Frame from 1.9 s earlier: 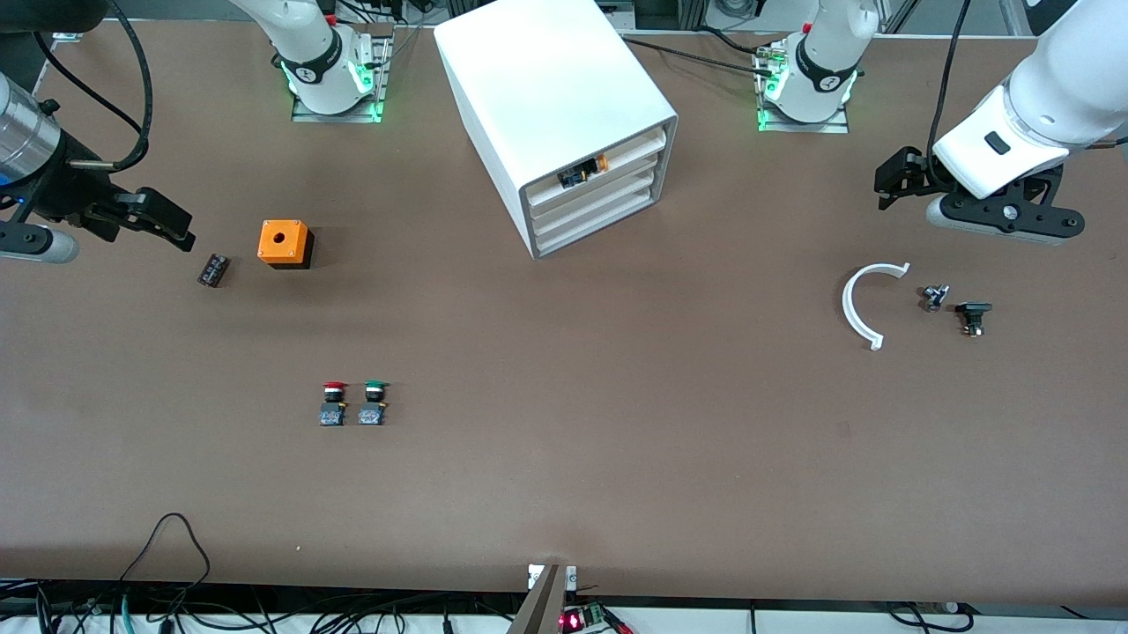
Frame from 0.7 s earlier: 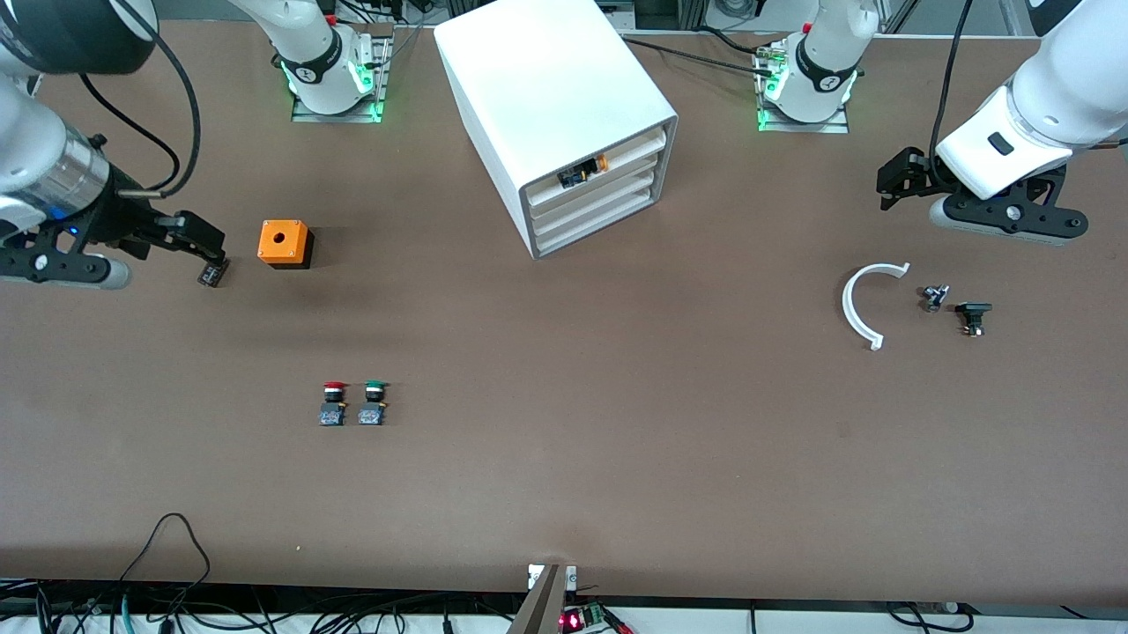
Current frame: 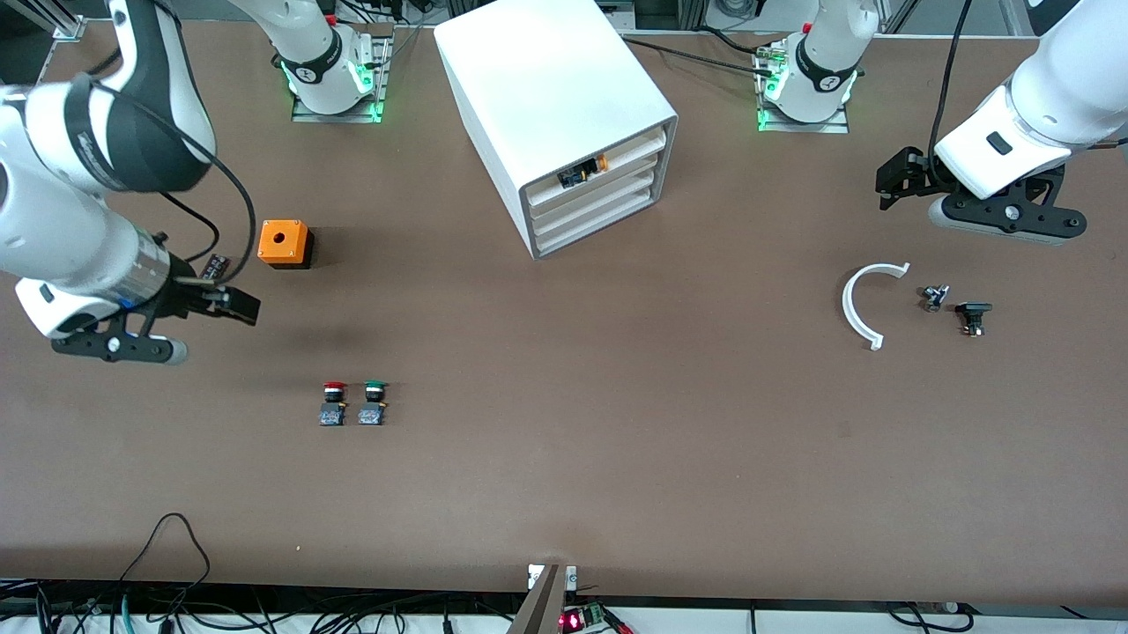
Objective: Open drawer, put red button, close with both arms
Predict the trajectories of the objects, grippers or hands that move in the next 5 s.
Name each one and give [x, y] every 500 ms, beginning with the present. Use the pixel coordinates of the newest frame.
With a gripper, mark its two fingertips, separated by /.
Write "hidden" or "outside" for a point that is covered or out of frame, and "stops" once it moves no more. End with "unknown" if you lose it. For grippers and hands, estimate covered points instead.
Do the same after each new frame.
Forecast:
red push button: [331, 403] [331, 403] [331, 403] [331, 403] [331, 403] [331, 403] [331, 403] [327, 402] [333, 392] [351, 383] [394, 377]
white cabinet drawer: [573, 148] [573, 148] [573, 148] [573, 148] [573, 148] [573, 148] [573, 148] [573, 148] [574, 150] [577, 156] [589, 173]
robot's left gripper: [884, 204]/[956, 216] [884, 204]/[956, 216] [885, 203]/[957, 215] [880, 196]/[952, 208] [806, 163]/[858, 188] [725, 188]/[749, 219] [669, 195]/[672, 219] [629, 177]/[629, 188] [624, 172]/[626, 183] [621, 165]/[622, 173] [620, 165]/[620, 169]
robot's right gripper: [187, 313]/[250, 320] [211, 350]/[269, 357] [250, 381]/[303, 385] [283, 403]/[331, 406] [295, 412]/[342, 413] [302, 418]/[342, 419] [315, 420]/[336, 420] [312, 419]/[333, 420] [306, 396]/[326, 402] [336, 380]/[354, 393] [385, 373]/[399, 391]

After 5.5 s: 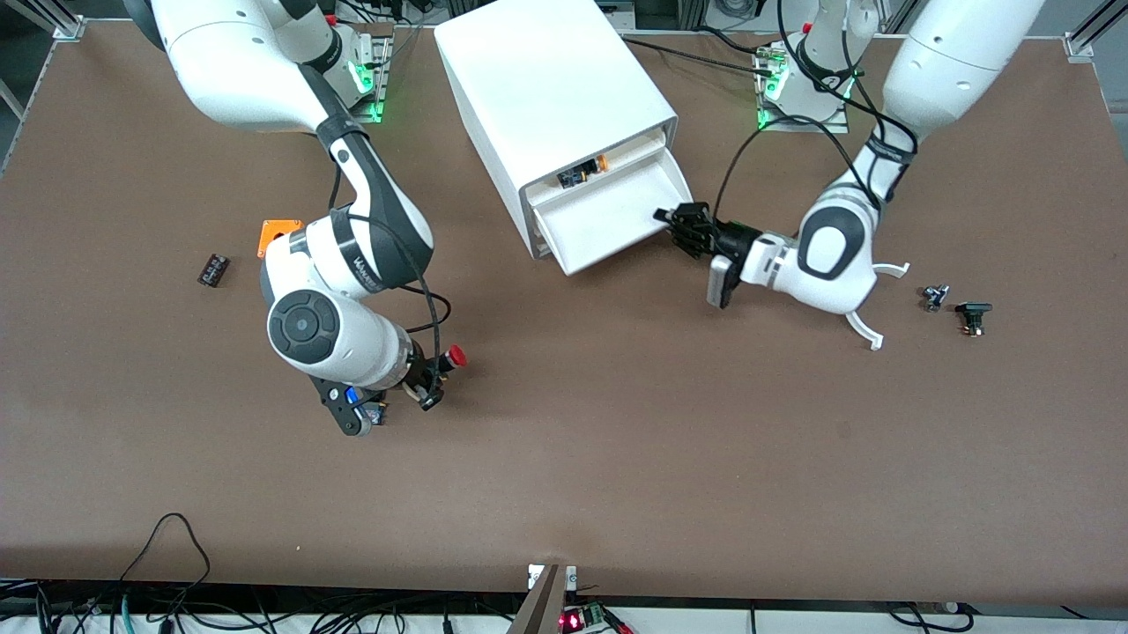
red push button: [437, 372] [499, 335] [562, 298] [624, 261] [634, 259] [636, 259] [636, 259] [636, 259] [632, 253] [613, 225] [595, 197]
white cabinet drawer: [601, 190] [607, 200] [614, 210] [620, 220] [620, 220] [620, 220] [620, 220] [620, 220] [616, 213] [597, 186] [579, 159]
robot's left gripper: [653, 215]/[653, 218] [672, 244]/[673, 249] [700, 242]/[705, 265] [747, 241]/[779, 263] [766, 251]/[816, 263] [761, 264]/[816, 263] [769, 292]/[823, 288] [711, 321]/[758, 307] [642, 290]/[686, 273] [614, 250]/[659, 236] [595, 223]/[640, 210]
robot's right gripper: [421, 366]/[434, 386] [473, 353]/[485, 373] [541, 314]/[554, 333] [601, 266]/[614, 284] [616, 259]/[627, 277] [617, 255]/[629, 275] [594, 258]/[620, 299] [501, 298]/[542, 337] [386, 342]/[436, 372] [277, 374]/[333, 391] [207, 385]/[268, 395]

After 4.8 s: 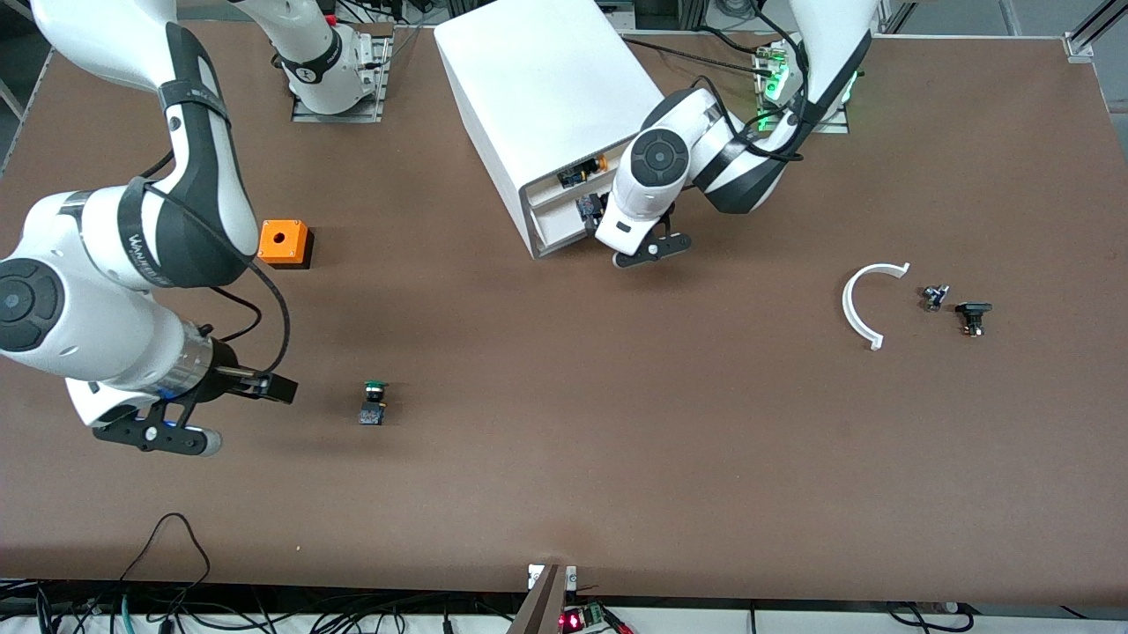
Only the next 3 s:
robot's left gripper: [601, 232]/[646, 219] [590, 215]/[634, 202] [585, 210]/[629, 196] [631, 248]/[682, 238] [744, 272]/[806, 277] [839, 270]/[907, 281] [896, 234]/[971, 244]
robot's right gripper: [227, 385]/[287, 397] [183, 368]/[244, 377] [153, 310]/[215, 319] [138, 274]/[201, 281] [132, 258]/[198, 264] [125, 249]/[193, 254] [127, 249]/[196, 253]

